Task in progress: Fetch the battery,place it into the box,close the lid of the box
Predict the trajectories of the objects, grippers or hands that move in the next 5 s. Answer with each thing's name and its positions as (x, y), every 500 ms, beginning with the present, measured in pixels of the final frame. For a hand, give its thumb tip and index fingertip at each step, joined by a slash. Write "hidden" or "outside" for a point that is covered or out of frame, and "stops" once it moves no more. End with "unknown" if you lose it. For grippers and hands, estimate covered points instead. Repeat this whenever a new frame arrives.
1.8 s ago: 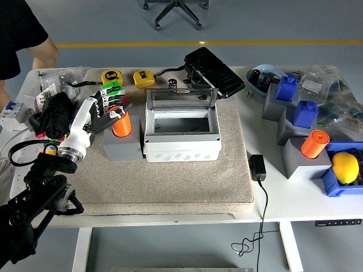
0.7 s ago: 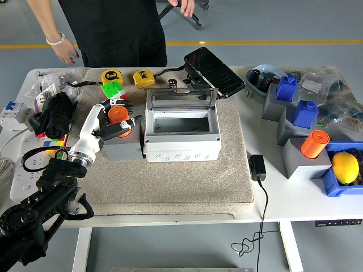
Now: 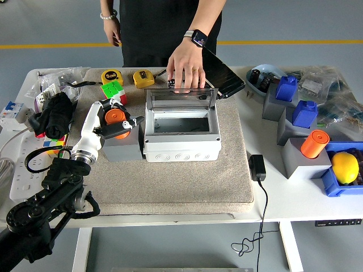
orange cylindrical battery: (118, 124) (117, 125) (119, 122) (140, 122) (163, 123) (185, 121) (193, 118) (193, 119) (191, 119) (192, 125) (195, 126)
five-fingered robot hand: (143, 118)/(129, 115) (140, 111)/(128, 117) (148, 108)/(134, 112) (171, 124)/(158, 115) (192, 137)/(182, 119) (207, 140)/(203, 119) (218, 137)/(212, 115) (225, 138)/(212, 114) (225, 137)/(212, 113) (225, 137)/(216, 117) (239, 125)/(231, 99)
human hand with bracelet on the left: (120, 42)/(118, 46) (113, 45)/(111, 50) (112, 47)/(109, 52) (111, 48)/(108, 53) stops
human hand with watch on the right: (170, 80)/(177, 92) (174, 87)/(179, 103) stops

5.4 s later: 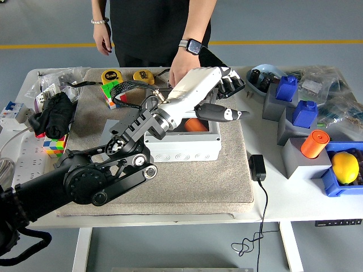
transparent box lid: (181, 99) (181, 99) (182, 103) (183, 115) (182, 122) stops
five-fingered robot hand: (250, 114)/(243, 85) (223, 106)/(213, 80) (210, 116)/(198, 91) (214, 123)/(201, 101) (208, 121)/(195, 98) (188, 110)/(173, 86) (171, 100)/(155, 79) (101, 61)/(86, 54) (50, 52)/(39, 52) (46, 54)/(35, 55) (43, 53)/(33, 55)
human hand with bracelet on the left: (110, 50)/(108, 56) (110, 50)/(108, 56) (111, 50)/(110, 56) (113, 46)/(112, 51) (115, 39)/(113, 43) outside outside outside outside outside outside
human hand with watch on the right: (172, 86)/(178, 101) (172, 86)/(178, 101) (173, 86)/(179, 102) (172, 87)/(179, 99) (145, 76)/(151, 81) (86, 47)/(83, 50) outside outside outside outside outside

